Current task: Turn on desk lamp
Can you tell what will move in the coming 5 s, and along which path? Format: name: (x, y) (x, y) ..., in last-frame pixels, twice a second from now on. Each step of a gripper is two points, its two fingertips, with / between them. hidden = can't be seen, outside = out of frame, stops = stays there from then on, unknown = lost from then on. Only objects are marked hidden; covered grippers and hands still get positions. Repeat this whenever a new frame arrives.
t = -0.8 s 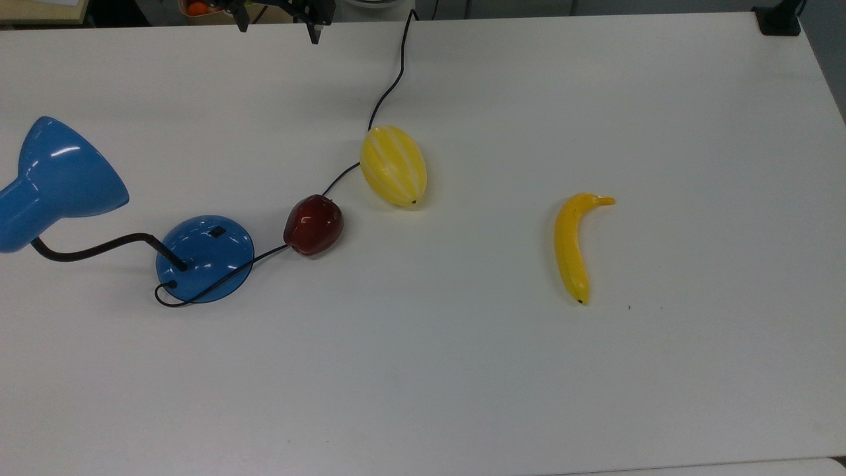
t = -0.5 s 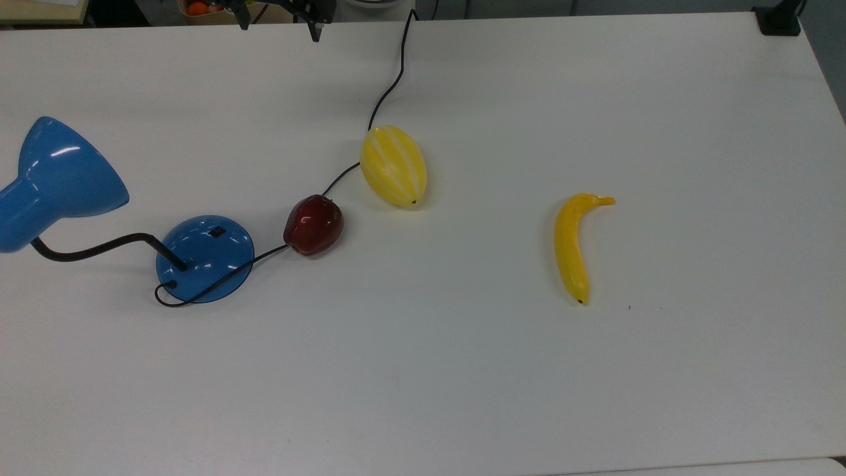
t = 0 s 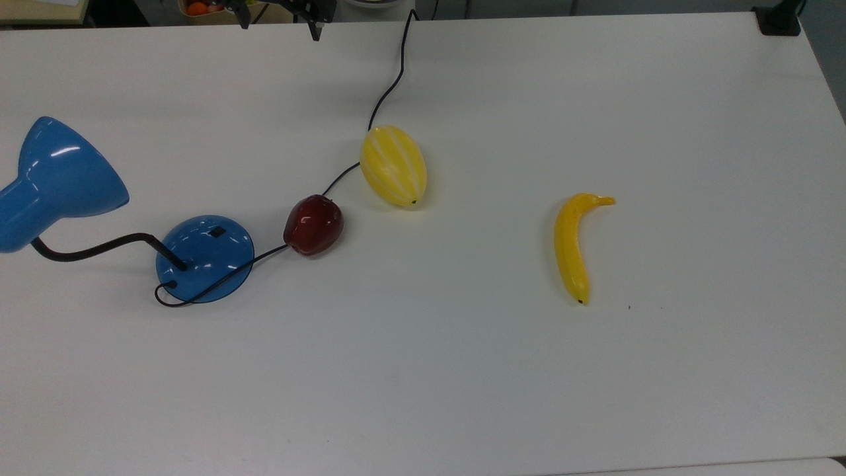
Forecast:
gripper: (251, 24)/(316, 35) (253, 31)/(298, 40) (240, 62)/(241, 62) (204, 126)/(205, 126) (191, 191)/(192, 191) (197, 205)/(197, 205) (198, 223)/(198, 223) (210, 238)/(210, 239) (212, 235)/(213, 236) (218, 228)/(218, 228) (218, 229)/(218, 229)

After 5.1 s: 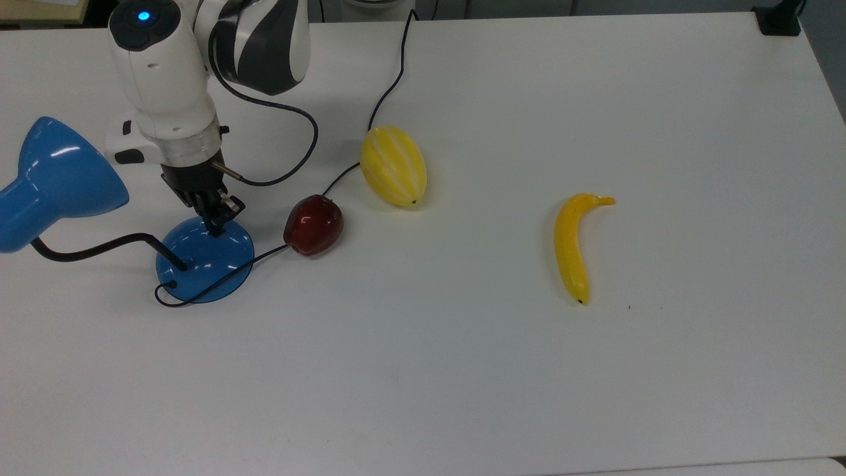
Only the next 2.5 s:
gripper: (217, 229)/(218, 229) (217, 232)/(217, 232) (216, 232)/(216, 232) (226, 204)/(226, 205) (266, 129)/(267, 129) (305, 52)/(311, 53)

